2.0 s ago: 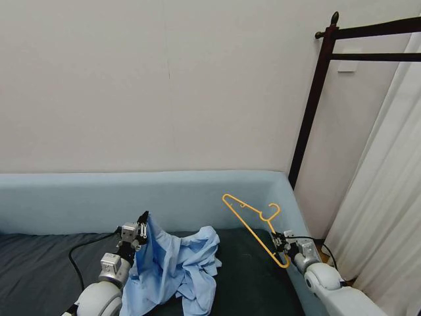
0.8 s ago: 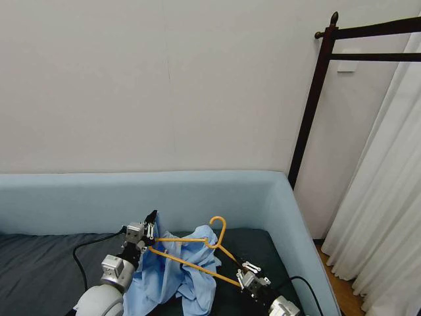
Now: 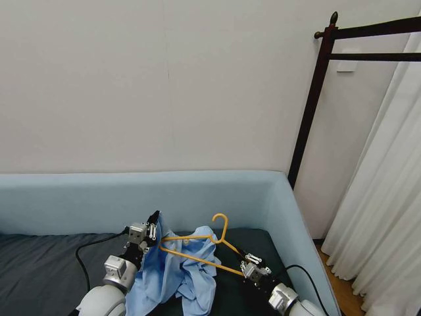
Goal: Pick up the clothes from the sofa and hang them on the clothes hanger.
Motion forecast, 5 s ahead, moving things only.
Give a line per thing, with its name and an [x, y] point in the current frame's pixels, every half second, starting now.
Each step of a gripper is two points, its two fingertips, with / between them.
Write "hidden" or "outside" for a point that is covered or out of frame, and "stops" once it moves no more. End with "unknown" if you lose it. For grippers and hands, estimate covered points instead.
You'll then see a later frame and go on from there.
light blue shirt: [173, 270] [172, 268] [172, 266] [171, 264] [171, 261] [170, 258] [169, 256] stops
orange plastic hanger: [211, 249] [203, 241] [196, 234] [189, 226] [189, 220] [190, 216] [193, 215] [195, 213] stops
robot's left gripper: [157, 213]/[157, 213] [166, 216]/[166, 216] [169, 215]/[169, 215] [171, 210]/[171, 210] [180, 212]/[180, 212] [190, 242]/[190, 242] [178, 244]/[190, 253] [148, 184]/[162, 205] [155, 173]/[159, 193] [166, 189]/[165, 207] [174, 202]/[173, 211]
robot's right gripper: [236, 250]/[235, 251] [222, 235]/[221, 236] [224, 225]/[223, 226] [214, 227]/[213, 228] [217, 221]/[216, 222] [210, 218]/[210, 219] [221, 215]/[221, 216] [220, 212]/[219, 213] [220, 210]/[219, 211] stops

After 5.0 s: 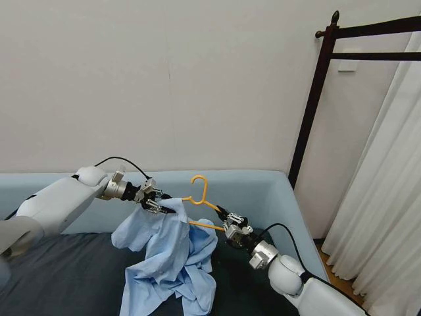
light blue shirt: [168, 255] [168, 257] [168, 258] [166, 259] [163, 262] [161, 265] [162, 264] [162, 264] [164, 264] [163, 263] [162, 261]
orange plastic hanger: [195, 211] [196, 212] [192, 213] [186, 211] [182, 214] [177, 218] [180, 216] [181, 217] [184, 217] [181, 213] [178, 211]
robot's left gripper: [174, 202]/[173, 211] [176, 209]/[176, 210] [174, 213]/[174, 215] [162, 220]/[162, 222] [150, 223]/[150, 224] [154, 227]/[154, 228] [160, 224]/[160, 225] [159, 225]/[159, 226] [163, 225]/[163, 226] [160, 222]/[160, 223] [158, 217]/[158, 218]
robot's right gripper: [219, 208]/[218, 209] [218, 210]/[217, 211] [216, 211]/[213, 215] [231, 233]/[216, 249] [232, 242]/[213, 251] [215, 236]/[197, 240] [216, 239]/[198, 243] [214, 238]/[203, 241] [209, 243]/[207, 243] [213, 239]/[213, 239] [226, 225]/[226, 225]

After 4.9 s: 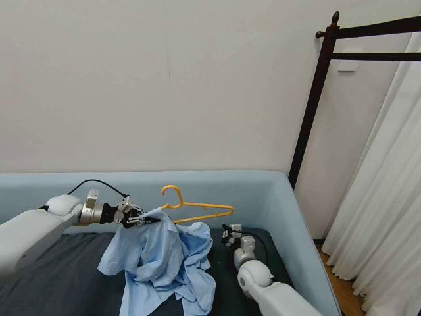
light blue shirt: [162, 261] [163, 262] [163, 262] [164, 262] [165, 261] [166, 259] [169, 247] [173, 238] [180, 227] [195, 191] [206, 189]
orange plastic hanger: [178, 211] [180, 211] [183, 212] [183, 212] [179, 211] [175, 210] [171, 205] [176, 200] [188, 176] [193, 134] [202, 130]
robot's left gripper: [158, 218]/[158, 220] [158, 220]/[158, 221] [161, 219]/[161, 220] [161, 218]/[161, 219] [158, 217]/[158, 219] [154, 217]/[154, 219] [151, 213]/[151, 214] [147, 202]/[147, 203] [168, 183]/[168, 185] [168, 143]/[168, 144] [173, 134]/[173, 135]
robot's right gripper: [224, 226]/[224, 226] [211, 240]/[206, 240] [217, 246]/[203, 245] [212, 245]/[205, 245] [211, 244]/[211, 244] [231, 221]/[231, 221] [237, 191]/[237, 191] [240, 175]/[240, 175] [218, 182]/[217, 182] [224, 173]/[224, 173] [226, 195]/[226, 195]

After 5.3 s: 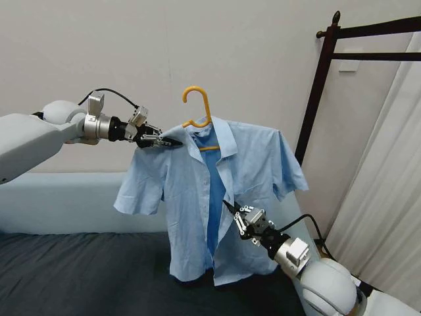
light blue shirt: [212, 194] [210, 208] [206, 202] [209, 199] [231, 210] [230, 216] [228, 219] [226, 216] [230, 213] [239, 209] [249, 205]
orange plastic hanger: [209, 134] [209, 138] [207, 137] [214, 143] [232, 149] [232, 155] [232, 159] [232, 157] [234, 154] [241, 149] [248, 144]
robot's left gripper: [179, 141]/[179, 142] [178, 146]/[178, 147] [176, 144]/[176, 145] [182, 148]/[182, 149] [203, 154]/[202, 155] [203, 164]/[203, 165] [203, 164]/[202, 165] [200, 163]/[200, 164] [201, 148]/[200, 157] [196, 127]/[198, 151] [188, 120]/[205, 140]
robot's right gripper: [227, 199]/[227, 199] [220, 209]/[220, 209] [232, 212]/[220, 225] [286, 141]/[264, 158] [301, 145]/[284, 165] [253, 146]/[239, 167] [259, 151]/[249, 166] [253, 159]/[252, 162] [256, 155]/[255, 157] [271, 152]/[269, 153] [273, 147]/[271, 148]

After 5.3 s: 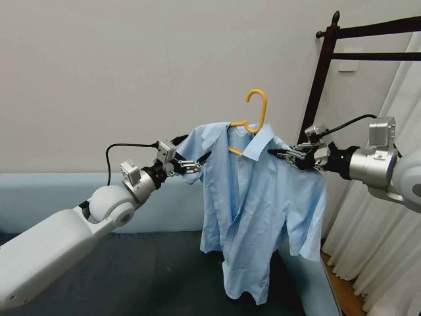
light blue shirt: [255, 202] [253, 203] [251, 204] [250, 204] [249, 202] [248, 199] [241, 194] [237, 190] [242, 188] [264, 197] [296, 197]
orange plastic hanger: [253, 142] [250, 142] [248, 142] [246, 142] [246, 142] [247, 141] [242, 134] [237, 128] [243, 128] [273, 134] [319, 134]
robot's left gripper: [187, 138]/[209, 153] [192, 131]/[215, 145] [201, 135]/[213, 141] [207, 138]/[207, 139] [204, 117]/[204, 117] [189, 151]/[189, 151] [200, 153]/[201, 154] [210, 148]/[211, 148] [198, 159]/[212, 167] [158, 187]/[187, 193] [121, 244]/[151, 243]
robot's right gripper: [273, 148]/[272, 149] [270, 150]/[269, 151] [269, 149]/[268, 150] [267, 150]/[266, 151] [271, 151]/[270, 152] [270, 148]/[269, 149] [258, 138]/[256, 139] [257, 135]/[255, 136] [257, 137]/[256, 138] [288, 136]/[286, 136] [332, 143]/[329, 143]

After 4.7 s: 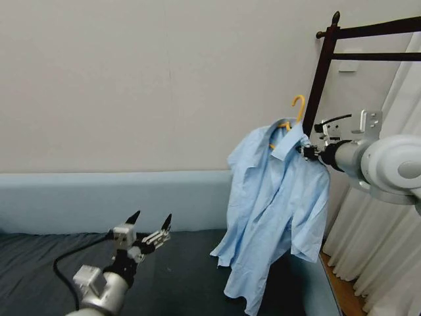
light blue shirt: [276, 204] [306, 193] [313, 183] [316, 171] [321, 159] [321, 158] [320, 161] stops
orange plastic hanger: [289, 139] [332, 130] [339, 116] [344, 100] [352, 84] [353, 83] [351, 86] [349, 86] [347, 87] stops
robot's left gripper: [143, 209]/[172, 211] [118, 250]/[148, 248] [122, 256]/[153, 253] [123, 256]/[154, 254] [120, 256]/[153, 255] [119, 255]/[152, 253] [119, 257]/[152, 255] [121, 263]/[154, 260] [124, 268]/[157, 267] [121, 274]/[155, 272] [120, 275]/[155, 273]
robot's right gripper: [299, 146]/[297, 146] [346, 139]/[343, 139] [344, 118]/[342, 119] [351, 90]/[349, 91] [354, 83]/[351, 84] [354, 87]/[352, 87] [357, 86]/[347, 87] [335, 92]/[310, 94] [316, 190]/[289, 191] [342, 256]/[308, 257] [342, 254]/[308, 255]

